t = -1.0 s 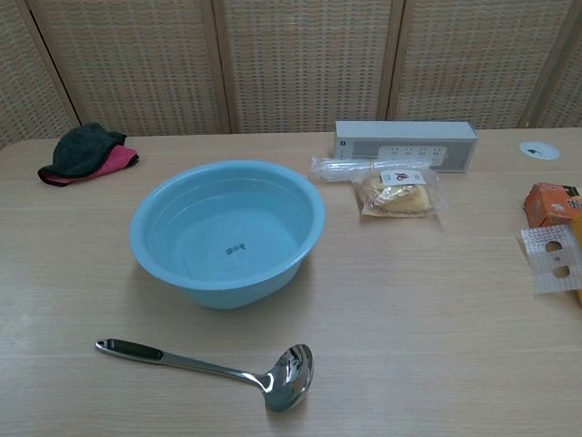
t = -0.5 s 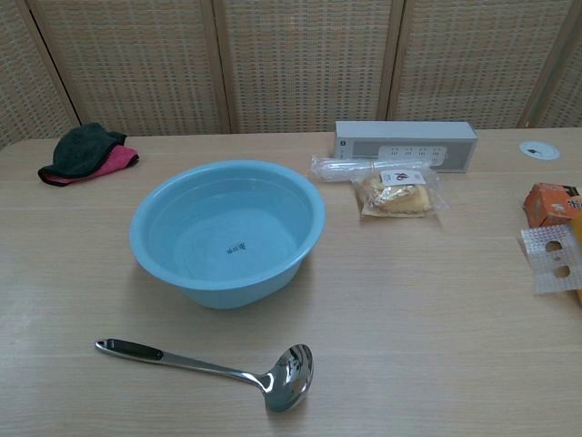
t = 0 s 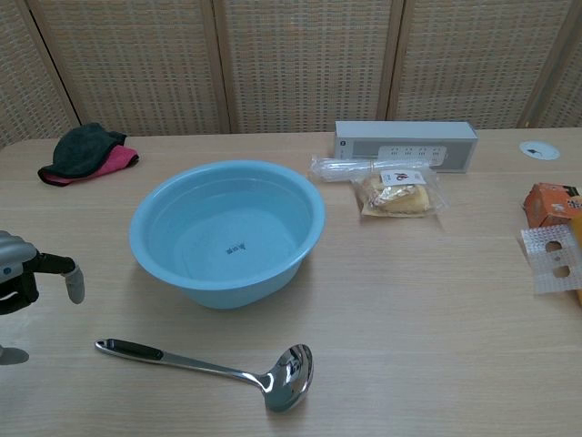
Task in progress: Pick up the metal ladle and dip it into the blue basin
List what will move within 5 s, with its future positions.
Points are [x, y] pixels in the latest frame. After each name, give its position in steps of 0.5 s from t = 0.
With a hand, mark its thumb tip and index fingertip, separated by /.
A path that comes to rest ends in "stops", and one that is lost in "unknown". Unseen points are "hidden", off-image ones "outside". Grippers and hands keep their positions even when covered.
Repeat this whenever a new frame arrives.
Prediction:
metal ladle with black handle: [224, 371] [224, 371] [224, 371] [223, 375] [219, 390] [209, 397] [201, 376] [191, 296] [194, 205] [218, 211] [222, 223]
grey five-fingered robot hand: [26, 356]/[77, 300] [94, 359]/[129, 322] [133, 367]/[165, 337] [140, 373]/[169, 347] [143, 372]/[161, 355] [141, 358]/[159, 349] [127, 330]/[147, 320] [114, 250]/[132, 238] [121, 174]/[137, 166] [153, 179]/[166, 174] [160, 191]/[172, 187]

